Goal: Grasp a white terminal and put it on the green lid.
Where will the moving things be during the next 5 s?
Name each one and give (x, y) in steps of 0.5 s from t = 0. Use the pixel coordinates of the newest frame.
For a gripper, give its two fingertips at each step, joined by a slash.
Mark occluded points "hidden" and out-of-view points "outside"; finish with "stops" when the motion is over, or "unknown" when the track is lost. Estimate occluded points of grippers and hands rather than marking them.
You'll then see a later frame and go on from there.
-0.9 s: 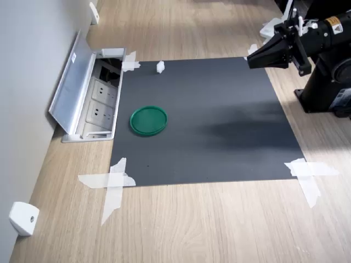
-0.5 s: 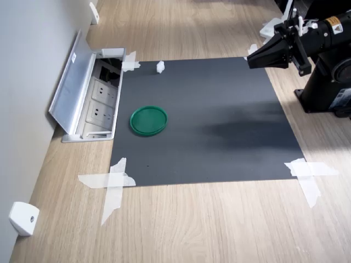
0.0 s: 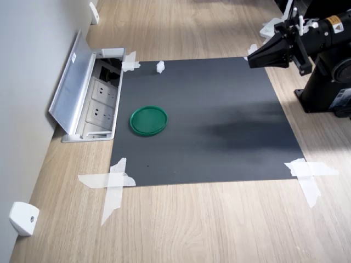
white terminal: (160, 67) (160, 67) (160, 67) (160, 67) (160, 67) (160, 67) (160, 67) (160, 67) (161, 67) (163, 49) (157, 80)
black robot gripper: (248, 58)/(250, 66) (243, 59)/(247, 67) (216, 40)/(220, 45) (187, 22)/(198, 29) (161, 14)/(183, 28) (149, 39)/(172, 49) (149, 56)/(171, 66) (151, 64)/(171, 73) (157, 69)/(165, 73) (160, 52)/(166, 54) (154, 83)/(161, 86)

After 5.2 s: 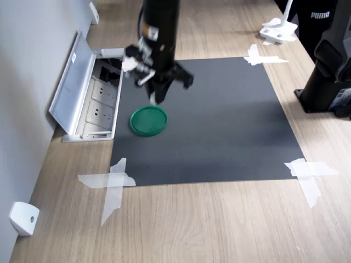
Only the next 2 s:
white terminal: (154, 98) (152, 109) (151, 115) stops
black robot gripper: (151, 101)/(159, 104) (148, 111)/(157, 114) (137, 103)/(154, 112) outside outside

